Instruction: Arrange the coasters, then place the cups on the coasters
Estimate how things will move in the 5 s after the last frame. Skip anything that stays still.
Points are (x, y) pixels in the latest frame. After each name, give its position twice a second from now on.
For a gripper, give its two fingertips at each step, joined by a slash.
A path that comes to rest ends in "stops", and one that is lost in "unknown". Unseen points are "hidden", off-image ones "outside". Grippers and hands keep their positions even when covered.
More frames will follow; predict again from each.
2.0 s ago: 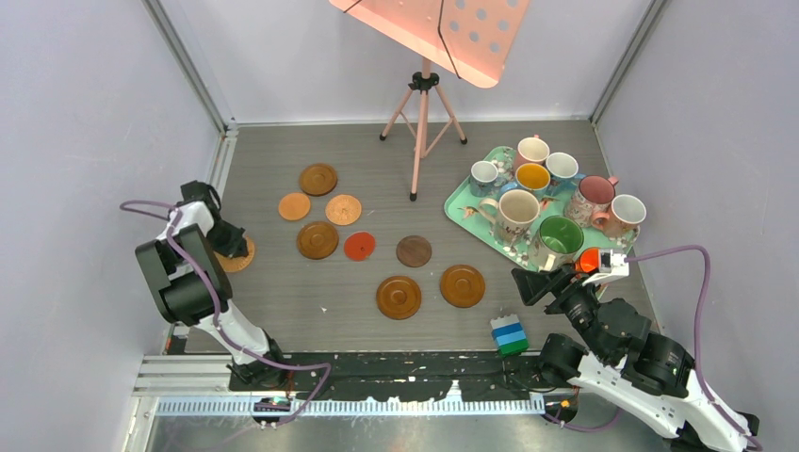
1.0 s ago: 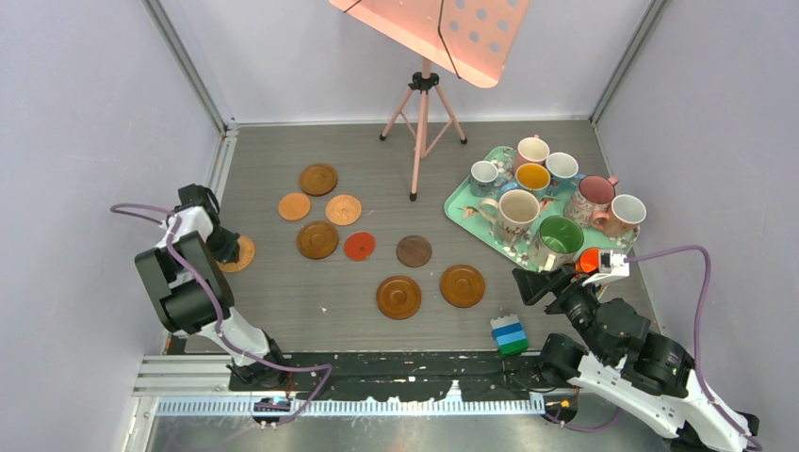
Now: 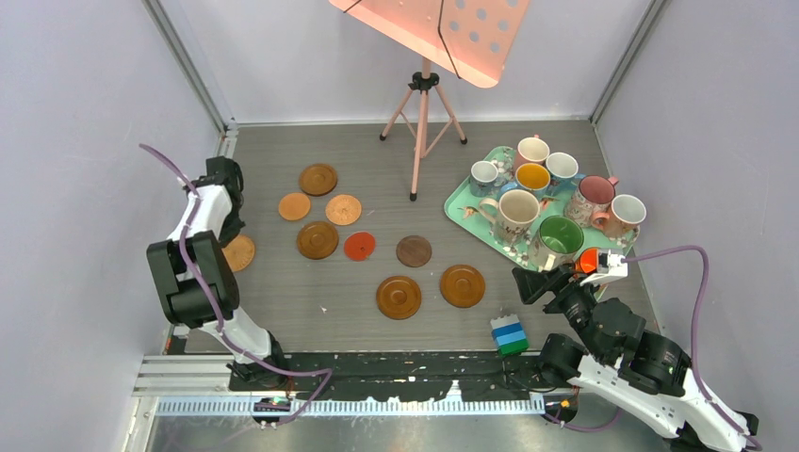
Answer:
robot's left gripper: (221, 246)/(221, 245) (231, 252)/(237, 248) (223, 261)/(251, 246) (206, 255)/(236, 239) (200, 254)/(233, 246) (245, 254)/(264, 242) (261, 248)/(271, 237) (253, 246)/(253, 245) (248, 247)/(248, 246) (239, 247)/(240, 246) (246, 245)/(247, 244)

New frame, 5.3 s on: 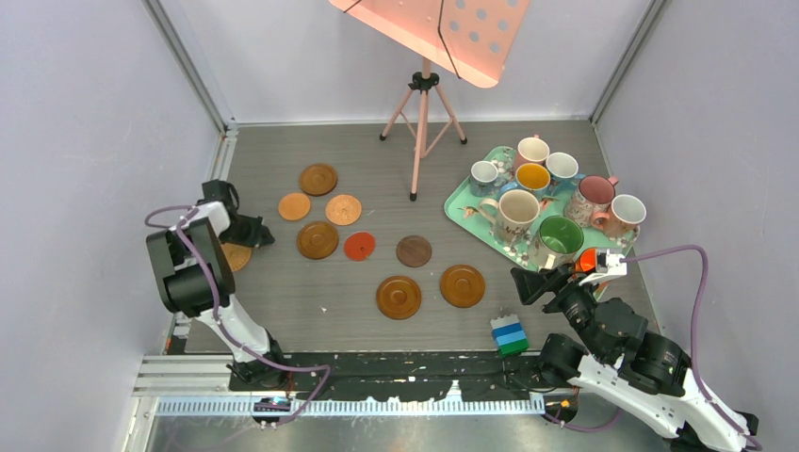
light orange woven coaster: (232, 255) (233, 252) (233, 251) (233, 247) (240, 242) (251, 237) (259, 234) (266, 235) (272, 237) stops
robot's left gripper: (271, 241)/(271, 240) (252, 235)/(252, 234) (234, 261)/(234, 260) (230, 258)/(230, 257) (242, 247)/(242, 247) (264, 235)/(264, 235) (265, 242)/(265, 242) (275, 241)/(275, 240) (278, 242)/(277, 241) stops

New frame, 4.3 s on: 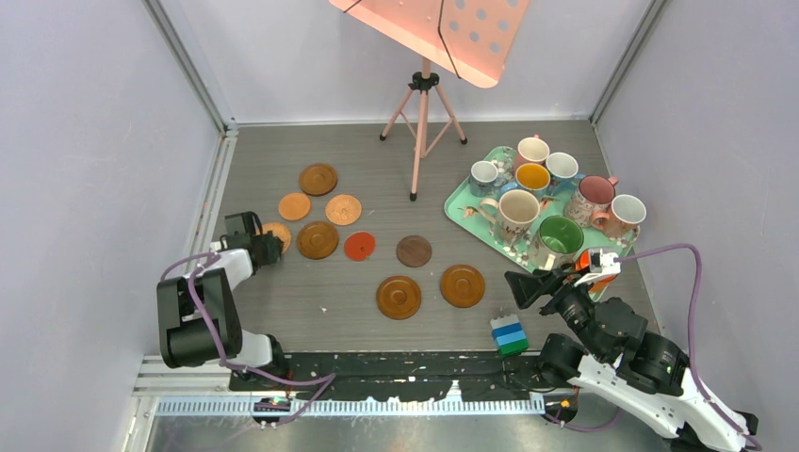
large brown wooden coaster: (398, 297) (398, 297) (398, 297) (398, 297) (398, 297) (398, 297) (396, 298) (377, 307) (363, 315) (362, 315) (343, 303)
robot's left gripper: (280, 245)/(279, 244) (283, 239)/(283, 239) (270, 234)/(270, 233) (262, 224)/(274, 206) (280, 255)/(313, 241) (282, 268)/(317, 259) (278, 268)/(313, 259) (276, 268)/(312, 259) (276, 268)/(311, 258) (267, 268)/(303, 257) (262, 269)/(299, 257)
robot's right gripper: (506, 272)/(533, 270) (505, 273)/(532, 270) (505, 273)/(532, 270) (514, 270)/(539, 270) (447, 274)/(465, 271) (409, 289)/(427, 288) (404, 293)/(422, 292) (389, 291)/(403, 290) (374, 298)/(389, 295) (374, 321)/(383, 317) (356, 321)/(365, 317)

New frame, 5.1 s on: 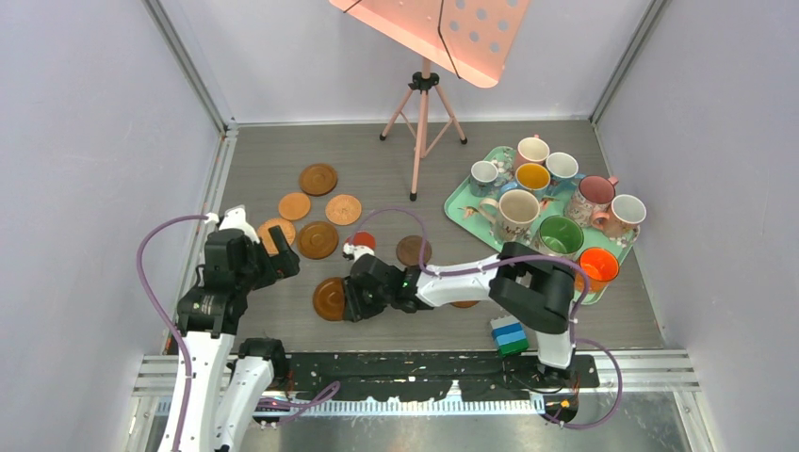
large brown wooden coaster: (335, 298) (327, 293) (323, 294) (303, 295) (303, 295) (303, 295) (302, 292) (297, 286) (289, 279) stops
robot's left gripper: (259, 269)/(297, 257) (256, 270)/(293, 257) (256, 270)/(294, 257) (274, 282)/(304, 263) (311, 301)/(325, 289) (305, 291)/(313, 284) (300, 292)/(304, 288) (294, 280)/(295, 279) (280, 275)/(282, 274) (278, 271)/(279, 270) (275, 260)/(277, 257)
robot's right gripper: (345, 317)/(354, 313) (344, 309)/(355, 303) (336, 298)/(347, 292) (328, 291)/(337, 287) (376, 271)/(386, 267) (395, 272)/(405, 268) (400, 272)/(410, 268) (406, 273)/(416, 269) (411, 275)/(422, 271) (414, 275)/(426, 271) (420, 273)/(434, 269)

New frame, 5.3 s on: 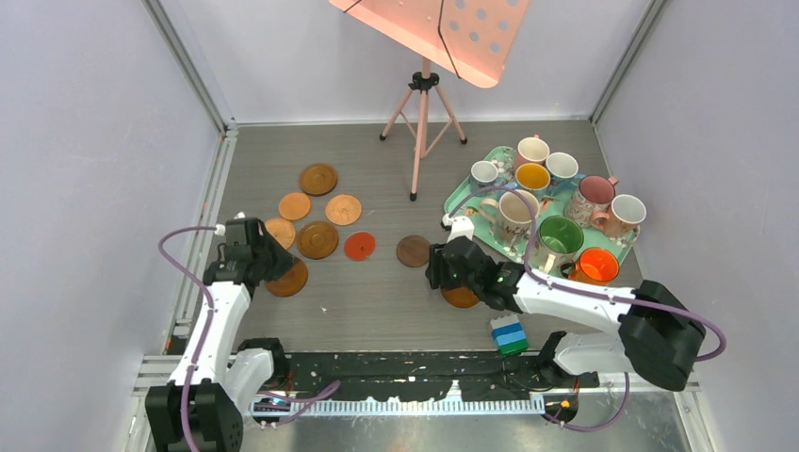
dark walnut coaster: (413, 251) (413, 251) (413, 253) (408, 268) (375, 298) (366, 307) (366, 307) (360, 305) (346, 294) (342, 281) (341, 278)
robot's left gripper: (291, 264)/(295, 260) (315, 283)/(320, 278) (312, 274)/(320, 268) (293, 258)/(304, 253) (276, 261)/(290, 256) (272, 262)/(287, 256) stops
robot's right gripper: (428, 272)/(444, 269) (410, 242)/(431, 236) (409, 245)/(426, 237) (407, 262)/(421, 256) (369, 291)/(382, 282) (356, 286)/(370, 275) (371, 311)/(381, 300) (374, 313)/(386, 303) (355, 292)/(366, 285) (355, 277)/(365, 271) (354, 272)/(364, 267)

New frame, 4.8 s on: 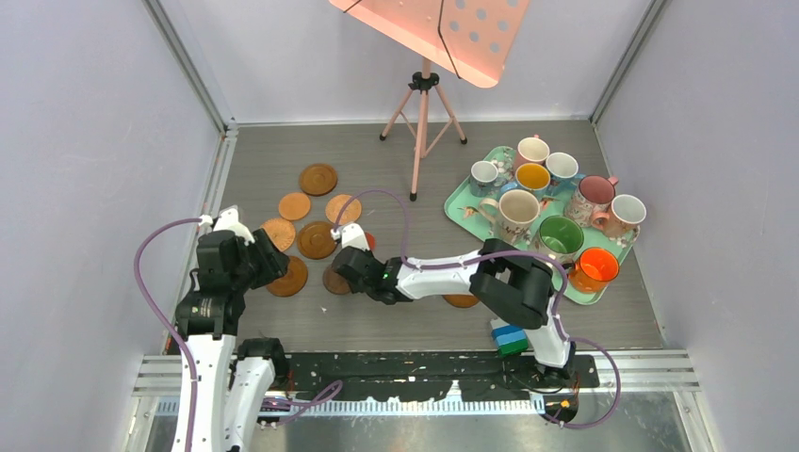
large brown wooden coaster: (462, 286) (462, 286) (462, 286) (462, 286) (462, 286) (452, 293) (413, 309) (362, 326) (336, 329) (326, 322) (316, 316)
robot's left gripper: (270, 264)/(286, 257) (269, 264)/(286, 257) (269, 264)/(287, 257) (268, 265)/(288, 256) (268, 265)/(289, 256) (268, 265)/(289, 256) (268, 265)/(289, 256) (266, 265)/(287, 256) (258, 268)/(280, 258) stops
robot's right gripper: (354, 274)/(364, 268) (354, 269)/(364, 264) (354, 270)/(366, 263) (399, 258)/(417, 250) (438, 285)/(457, 279) (433, 294)/(451, 288) (388, 322)/(404, 312) (338, 340)/(352, 329) (308, 333)/(322, 324) (295, 324)/(308, 314) (298, 314)/(313, 303)

